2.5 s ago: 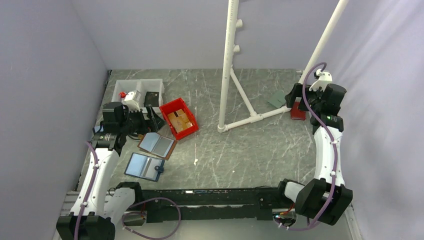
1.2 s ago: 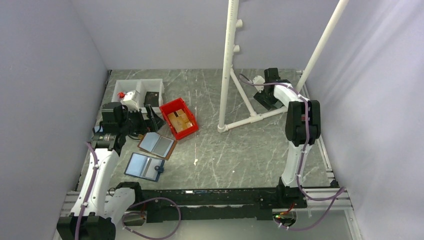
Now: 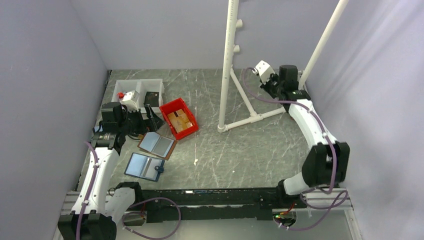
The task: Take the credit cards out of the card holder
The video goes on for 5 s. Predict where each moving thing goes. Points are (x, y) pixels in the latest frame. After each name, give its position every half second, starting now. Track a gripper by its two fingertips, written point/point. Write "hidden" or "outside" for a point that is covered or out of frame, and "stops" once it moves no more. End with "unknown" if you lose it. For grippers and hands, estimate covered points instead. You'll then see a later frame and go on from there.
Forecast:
left gripper: (164, 123)/(157, 130) (180, 135)/(171, 140) (196, 147)/(186, 151) (211, 158)/(200, 161) (220, 164)/(208, 166) (222, 163)/(210, 166) (223, 162)/(212, 165) (223, 160)/(215, 164) (223, 159)/(218, 164) stops
right gripper: (262, 88)/(272, 97) (256, 110)/(268, 117) (251, 132)/(264, 137) (245, 155)/(260, 157) (242, 167)/(258, 168) (242, 169)/(258, 168) (240, 169)/(258, 169) (238, 168)/(255, 167) (236, 167)/(253, 166) (235, 165)/(249, 165) (235, 162)/(245, 164)

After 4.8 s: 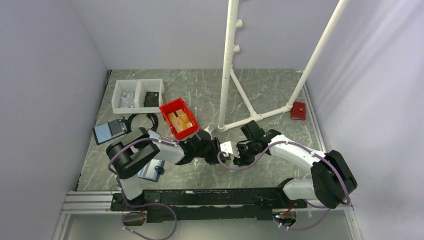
left gripper: (225, 159)/(219, 163) (224, 160)/(219, 163) (224, 160)/(219, 163) (224, 161)/(219, 163) (222, 161)/(217, 164) (220, 161)/(214, 165) (222, 161)/(216, 165) (224, 159)/(219, 163) (226, 157)/(220, 162) (226, 159)/(220, 162) (219, 162)/(211, 165)
right gripper: (235, 163)/(246, 164) (235, 161)/(243, 162) (235, 160)/(242, 161) (238, 160)/(244, 162) (237, 162)/(243, 164) (234, 164)/(240, 165) (231, 161)/(238, 163) (230, 159)/(236, 160) (233, 159)/(239, 161) (238, 159)/(243, 161) (241, 159)/(247, 164)

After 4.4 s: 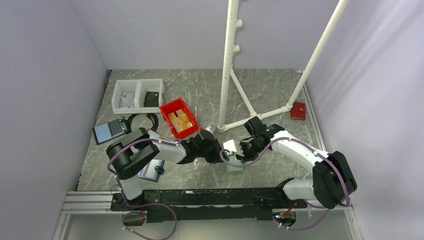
left gripper: (227, 158)/(221, 162) (219, 162)/(212, 165) (212, 160)/(202, 166) (205, 154)/(192, 165) (199, 158)/(186, 170) (208, 166)/(194, 176) (215, 182)/(202, 191) (214, 173)/(215, 187) (213, 162)/(226, 177) (218, 164)/(230, 171) (222, 166)/(230, 168)
right gripper: (238, 158)/(242, 161) (241, 159)/(247, 164) (241, 156)/(246, 161) (240, 152)/(243, 157) (232, 152)/(237, 157) (229, 154)/(235, 160) (229, 154)/(234, 160) (228, 155)/(233, 160) (229, 156)/(235, 161) (234, 158)/(240, 162) (235, 158)/(240, 163)

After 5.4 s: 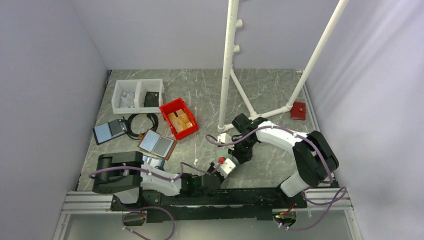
green card holder: (226, 163) (218, 160) (215, 161) (216, 162) (218, 163) (217, 162) hidden hidden (208, 160) stops
left gripper: (221, 162)/(227, 164) (207, 164)/(210, 167) (192, 161)/(196, 166) (190, 164)/(189, 173) (207, 168)/(201, 180) (215, 158)/(222, 172) (208, 149)/(228, 163) (204, 149)/(215, 160) (199, 150)/(200, 160) (193, 150)/(196, 162) (194, 151)/(199, 164)
right gripper: (235, 158)/(240, 163) (231, 157)/(237, 163) (226, 155)/(230, 160) (220, 153)/(223, 157) (214, 149)/(219, 153) (210, 147)/(216, 151) (209, 146)/(215, 151) (210, 144)/(216, 148) (213, 147)/(217, 149) (209, 155)/(213, 157) (200, 153)/(204, 156)

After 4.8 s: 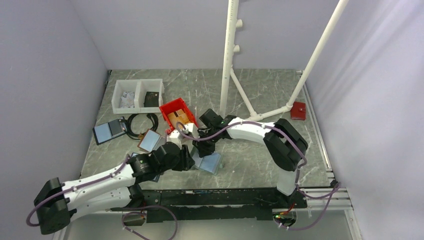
left gripper: (189, 151)/(194, 164) (204, 151)/(210, 165) (216, 152)/(218, 166) (218, 151)/(217, 166) (220, 149)/(218, 165) (218, 151)/(216, 167) (214, 153)/(211, 171) (213, 153)/(210, 169) (204, 157)/(204, 169) (197, 164)/(201, 171) (197, 168)/(201, 173)
right gripper: (199, 154)/(203, 156) (202, 152)/(207, 155) (210, 148)/(215, 150) (211, 146)/(216, 149) (212, 146)/(217, 148) (212, 146)/(217, 148) (211, 146)/(216, 148) (211, 146)/(216, 147) (209, 146)/(214, 147) (210, 152)/(215, 153) (209, 162)/(214, 164)

